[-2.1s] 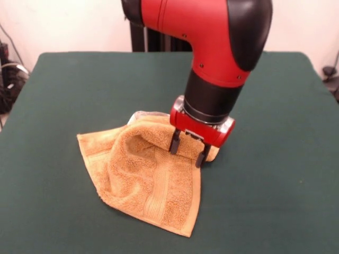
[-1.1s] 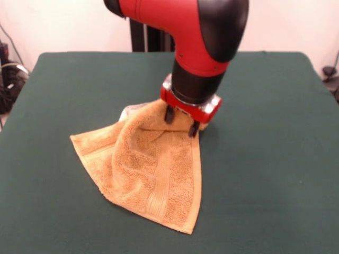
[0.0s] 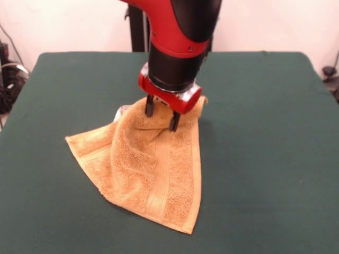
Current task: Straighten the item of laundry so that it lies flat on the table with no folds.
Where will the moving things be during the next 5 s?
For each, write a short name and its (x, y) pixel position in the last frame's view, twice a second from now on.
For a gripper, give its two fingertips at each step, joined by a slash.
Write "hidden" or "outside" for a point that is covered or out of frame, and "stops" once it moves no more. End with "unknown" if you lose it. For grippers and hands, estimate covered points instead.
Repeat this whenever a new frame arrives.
orange towel: (146, 159) (146, 160) (144, 144) (137, 122) stops
gripper: (169, 129)/(152, 118) (160, 137)/(144, 126) (157, 119)/(142, 108) (157, 92)/(143, 81) (160, 95)/(145, 86) (157, 95)/(140, 89) (155, 59)/(135, 53) (147, 126)/(124, 120) (170, 161)/(144, 156) (181, 170)/(158, 165) (180, 152)/(160, 148)

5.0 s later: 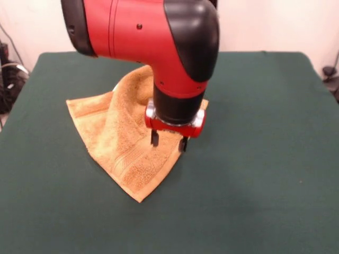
orange towel: (137, 124) (137, 124) (137, 124) (137, 124) (137, 124) (137, 125) (137, 129) (140, 140) (147, 147) (149, 148) (150, 149)
gripper: (180, 152)/(160, 147) (192, 116)/(173, 111) (186, 118)/(168, 113) (182, 130)/(164, 124) (182, 131)/(164, 124) (181, 133)/(163, 126) (180, 138)/(162, 131) (180, 162)/(160, 155) (189, 184)/(168, 176) (212, 218)/(187, 211) (246, 247)/(217, 239)

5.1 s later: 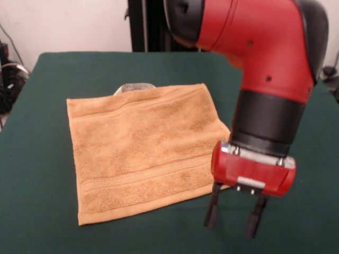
orange towel: (150, 149) (150, 149) (150, 149) (150, 149) (150, 149) (150, 149) (148, 152) (147, 157) (145, 160) stops
gripper: (248, 242)/(218, 233) (238, 162)/(206, 152) (234, 110)/(206, 100) (218, 117)/(195, 107) (201, 140)/(181, 131) (190, 156)/(171, 147) (184, 162)/(165, 153) (178, 176)/(158, 167) (174, 180)/(154, 171) (176, 114)/(156, 104) (182, 63)/(159, 52)

